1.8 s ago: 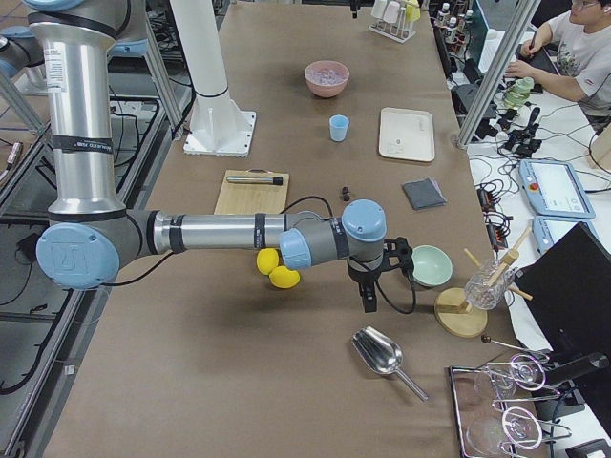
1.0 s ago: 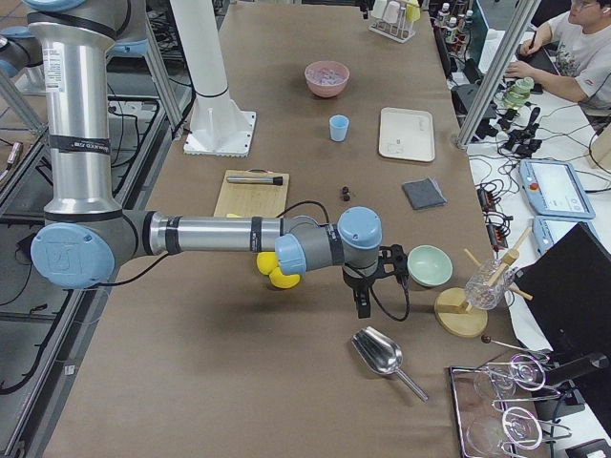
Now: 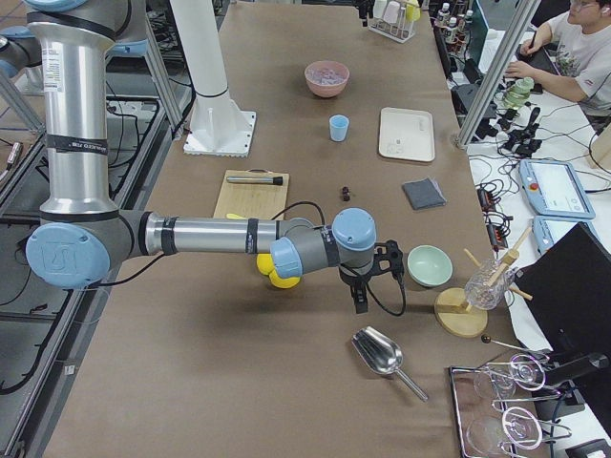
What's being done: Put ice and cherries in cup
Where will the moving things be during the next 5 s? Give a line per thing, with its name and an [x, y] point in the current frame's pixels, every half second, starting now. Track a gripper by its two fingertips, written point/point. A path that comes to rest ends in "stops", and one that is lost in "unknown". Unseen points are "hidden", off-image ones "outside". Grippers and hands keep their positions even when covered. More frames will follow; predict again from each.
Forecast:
robot's left gripper: [368, 18]/[363, 26] [368, 20]/[362, 28] [370, 17]/[364, 26] [371, 17]/[365, 26] [372, 14]/[367, 23] [350, 38]/[346, 48] [332, 60]/[328, 71] [326, 66]/[323, 77] [327, 69]/[324, 80] stops
robot's right gripper: [354, 274]/[360, 306] [361, 259]/[368, 289] [361, 224]/[366, 251] [362, 176]/[364, 199] [359, 167]/[361, 189] [361, 170]/[363, 193] [367, 173]/[369, 196] [367, 175]/[369, 199] [366, 176]/[368, 200] stops

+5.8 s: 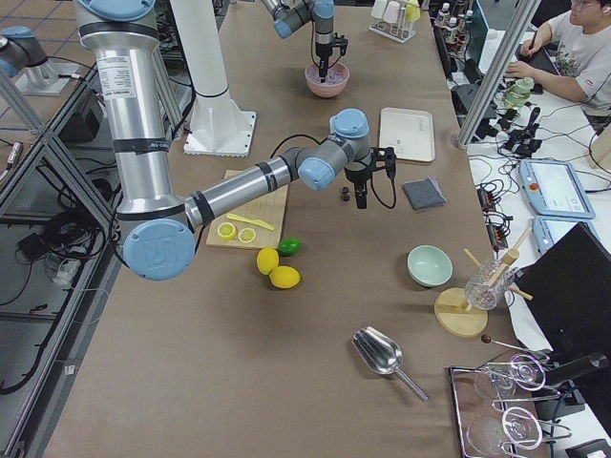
robot's left gripper: [323, 77]/[322, 82] [323, 75]/[322, 81] [331, 68]/[330, 72] [346, 85]/[345, 90] [336, 105]/[335, 111] [337, 116]/[336, 121] [337, 116]/[336, 122] [340, 107]/[339, 116] [339, 81]/[337, 90] [333, 75]/[332, 85] [332, 75]/[330, 85]

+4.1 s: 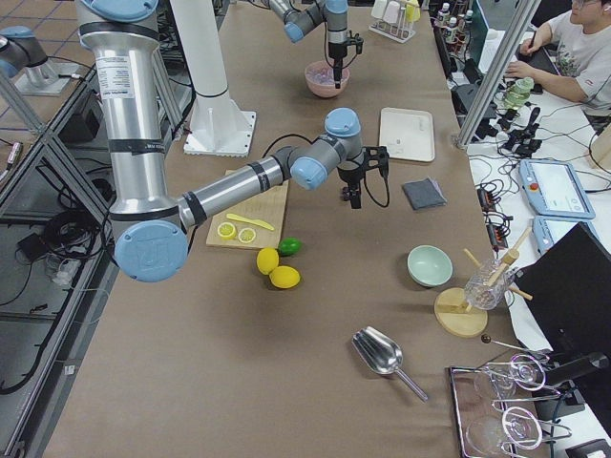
robot's left gripper: [337, 78]/[335, 88] [333, 75]/[331, 85] [332, 75]/[330, 85] [331, 77]/[330, 85] [330, 79]/[329, 84] [330, 79]/[330, 81] [341, 76]/[340, 78] [341, 101]/[340, 104] [340, 113]/[339, 116] [341, 115]/[340, 119] [353, 87]/[350, 97]
robot's right gripper: [357, 183]/[358, 207] [358, 183]/[360, 206] [358, 181]/[360, 204] [357, 180]/[359, 203] [357, 179]/[359, 202] [356, 179]/[359, 202] [355, 177]/[358, 200] [354, 175]/[357, 198] [353, 176]/[356, 198] [352, 178]/[355, 200] [350, 171]/[352, 193]

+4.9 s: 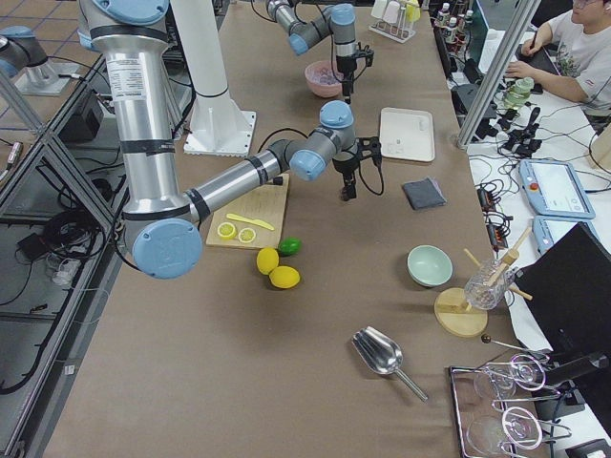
dark red cherries: [346, 194] [346, 194] [346, 194] [346, 194] [346, 194] [346, 194] [346, 194] [346, 194] [348, 185] [351, 174] [354, 164]
robot's left gripper: [350, 94]/[348, 103] [372, 42]/[370, 51] [379, 24]/[376, 33] stops
robot's right gripper: [350, 174]/[353, 196] [346, 162]/[348, 182] [349, 177]/[351, 194] [350, 181]/[353, 198] [348, 179]/[352, 195] [347, 181]/[352, 198] [347, 186]/[351, 201] [347, 191]/[349, 201] [347, 192]/[349, 200] [352, 181]/[353, 187] [358, 145]/[359, 150]

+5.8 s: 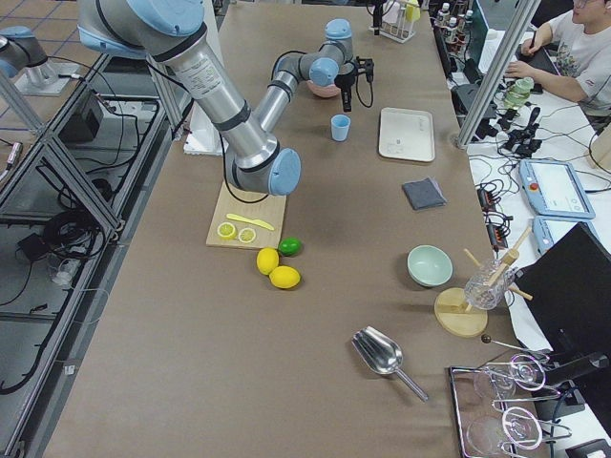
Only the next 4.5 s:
dark red cherries: [347, 108] [344, 112] [340, 116] [340, 122] hidden hidden [340, 124] stops
robot's left gripper: [377, 26]/[375, 34] [377, 26]/[374, 34] [377, 26]/[374, 35] [377, 27]/[374, 35] [375, 26]/[372, 34] [376, 9]/[372, 18] outside/[370, 0] outside outside outside
robot's right gripper: [348, 106]/[348, 111] [344, 106]/[344, 111] [341, 111]/[342, 115] [341, 105]/[341, 117] [350, 115]/[352, 132] [363, 160]/[371, 182] [360, 218]/[374, 245] [356, 244]/[371, 271] [360, 245]/[376, 273] [364, 249]/[380, 278]

